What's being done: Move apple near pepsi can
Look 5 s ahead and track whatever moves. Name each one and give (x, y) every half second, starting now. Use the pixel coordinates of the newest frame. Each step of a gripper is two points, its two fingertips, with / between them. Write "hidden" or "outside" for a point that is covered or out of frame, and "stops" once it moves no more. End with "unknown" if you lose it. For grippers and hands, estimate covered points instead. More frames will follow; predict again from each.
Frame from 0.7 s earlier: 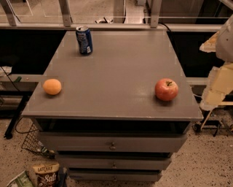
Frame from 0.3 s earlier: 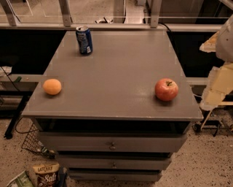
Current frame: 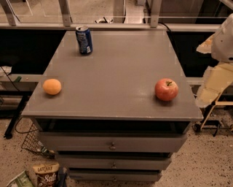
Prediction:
red apple: (166, 89) (166, 89) (166, 89) (166, 89) (166, 89) (166, 89) (166, 89) (165, 85) (164, 81) (162, 76) (159, 70)
robot gripper with taped fingers: (199, 105)/(197, 50) (190, 100)/(191, 53) (183, 100)/(185, 59) (178, 102)/(180, 64) (174, 104)/(176, 67) (171, 105)/(171, 71) (167, 106)/(167, 75) (165, 101)/(165, 73) (164, 95)/(163, 71) (161, 89)/(161, 68) (158, 83)/(159, 62)

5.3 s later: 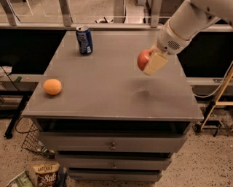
red apple: (149, 61) (140, 57) (132, 53) (124, 48) (115, 46) (110, 46) (104, 47) (101, 47) (100, 49) (99, 49) (98, 49)
robot gripper with taped fingers: (146, 73)/(148, 53) (137, 68)/(140, 49) (129, 64)/(133, 45) (120, 59)/(125, 41) (111, 56)/(117, 39) (106, 56)/(112, 39) (100, 56)/(106, 40) (97, 56)/(102, 41) (96, 57)/(102, 42) (95, 57)/(101, 42) (94, 59)/(101, 41)

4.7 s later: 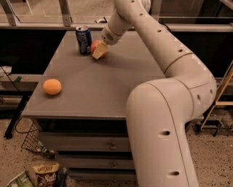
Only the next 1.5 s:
robot gripper with taped fingers: (95, 57)/(101, 42) (94, 60)/(101, 40) (93, 62)/(101, 38) (92, 64)/(102, 37)

